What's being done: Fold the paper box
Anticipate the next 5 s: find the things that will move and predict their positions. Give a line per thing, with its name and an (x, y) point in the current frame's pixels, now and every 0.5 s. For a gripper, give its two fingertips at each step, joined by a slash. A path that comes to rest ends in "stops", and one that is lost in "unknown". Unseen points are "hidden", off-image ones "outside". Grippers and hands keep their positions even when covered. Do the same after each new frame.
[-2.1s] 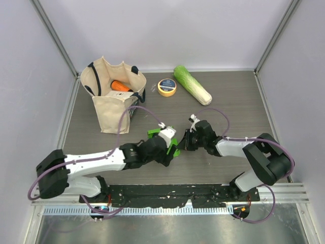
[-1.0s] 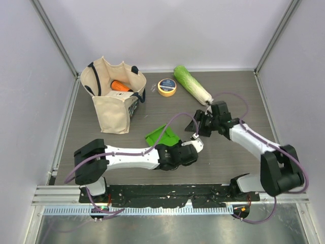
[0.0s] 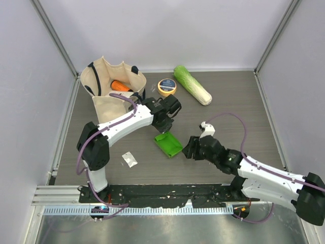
green paper box: (169, 144) (170, 142) (172, 139) (173, 140) (174, 139) (173, 139) (171, 137) (168, 136) (166, 135) stops
robot's left gripper: (167, 130)/(168, 130) (156, 133)/(169, 120) (145, 137)/(156, 136) (157, 140)/(164, 140) (157, 145)/(162, 144) (158, 144)/(162, 143) (158, 145)/(162, 144) (155, 143)/(160, 142) (149, 143)/(155, 142) stops
robot's right gripper: (183, 150)/(192, 150) (183, 146)/(192, 147) (185, 134)/(195, 134) (187, 133)/(197, 133) (186, 145)/(192, 145) (184, 145)/(189, 144) (184, 144)/(186, 144) (180, 140)/(180, 140) (179, 140)/(180, 140) (176, 140)/(176, 140) (175, 140)/(175, 140)

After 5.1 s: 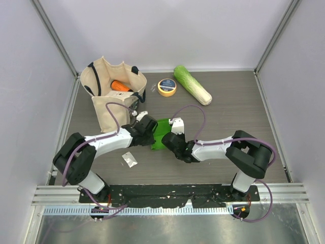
green paper box: (165, 134) (165, 134) (165, 134) (166, 136) (167, 140) (165, 141) (164, 141) (164, 140) (164, 139) stops
robot's left gripper: (151, 142)/(153, 141) (153, 140)/(153, 140) (154, 140)/(154, 140) (153, 142)/(160, 143) (148, 149)/(161, 150) (149, 147)/(157, 147) (149, 149)/(154, 148) (151, 147)/(154, 146) (152, 146)/(152, 146) (152, 143)/(152, 143) (147, 143)/(159, 143)
robot's right gripper: (175, 140)/(175, 140) (175, 140)/(175, 140) (176, 140)/(177, 140) (177, 142)/(178, 142) (175, 148)/(180, 147) (173, 146)/(180, 144) (175, 146)/(180, 145) (175, 145)/(178, 144) stops

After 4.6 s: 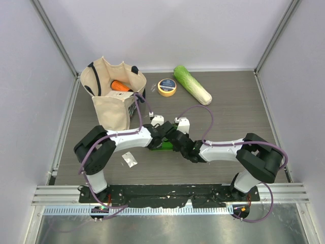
robot's left gripper: (150, 144)/(153, 145) (148, 141)/(159, 141) (148, 144)/(154, 142) (149, 144)/(153, 143) (150, 143)/(151, 143) (151, 141)/(151, 141) (146, 143)/(153, 143) (144, 144)/(154, 143) (148, 142)/(152, 141) stops

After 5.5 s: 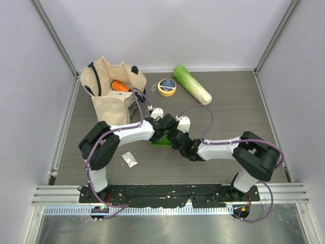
green paper box: (163, 133) (163, 133) (162, 133) (161, 135) (160, 136) (158, 136) (160, 135) (162, 134) (162, 136) (162, 139) (165, 140)
robot's left gripper: (151, 139)/(152, 139) (152, 138)/(152, 138) (149, 139)/(152, 138) (145, 144)/(155, 144) (139, 146)/(147, 143) (146, 144)/(150, 142) (149, 141)/(149, 141) (151, 139)/(152, 139) (147, 143)/(156, 143) (144, 145)/(157, 145) (143, 150)/(154, 148)

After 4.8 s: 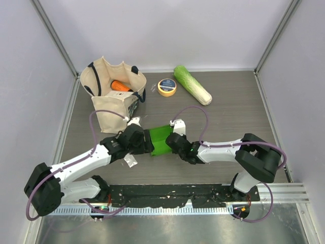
green paper box: (162, 140) (172, 141) (180, 141) (181, 141) (181, 140) (182, 140) (184, 139) (184, 140) (184, 140) (186, 141) (184, 146)
robot's left gripper: (142, 149)/(153, 147) (150, 152)/(161, 150) (163, 147)/(171, 145) (164, 147)/(169, 146) (168, 146)/(168, 146) (170, 144)/(170, 144) (170, 145)/(170, 145) (170, 145)/(170, 145) (170, 145)/(170, 145) (170, 144)/(172, 145) (164, 147)/(173, 149)
robot's right gripper: (174, 143)/(175, 143) (185, 144)/(185, 144) (193, 147)/(194, 147) (192, 147)/(193, 147) (192, 147)/(193, 147) (193, 147)/(194, 147) (192, 150)/(199, 150) (209, 138)/(215, 140) (216, 137)/(222, 139) (213, 137)/(218, 139) (209, 138)/(215, 139)

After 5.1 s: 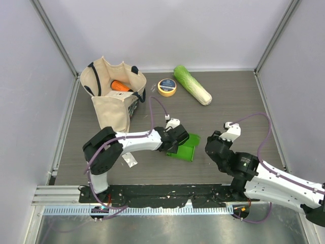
robot's left gripper: (163, 147)/(172, 149) (160, 142)/(169, 143) (162, 146)/(168, 147) (163, 148)/(169, 149) (167, 148)/(168, 148) (167, 146)/(167, 146) (168, 145)/(168, 145) (170, 141)/(172, 142) (162, 145)/(171, 147) (161, 143)/(173, 145) (157, 153)/(163, 152)
robot's right gripper: (209, 138)/(214, 139) (200, 142)/(206, 143) (190, 149)/(195, 149) (191, 151)/(193, 151) (192, 150)/(193, 150) (191, 149)/(192, 149) (191, 149)/(192, 149) (193, 148)/(194, 148) (193, 149)/(195, 149) (191, 149)/(193, 149) (190, 150)/(191, 150)

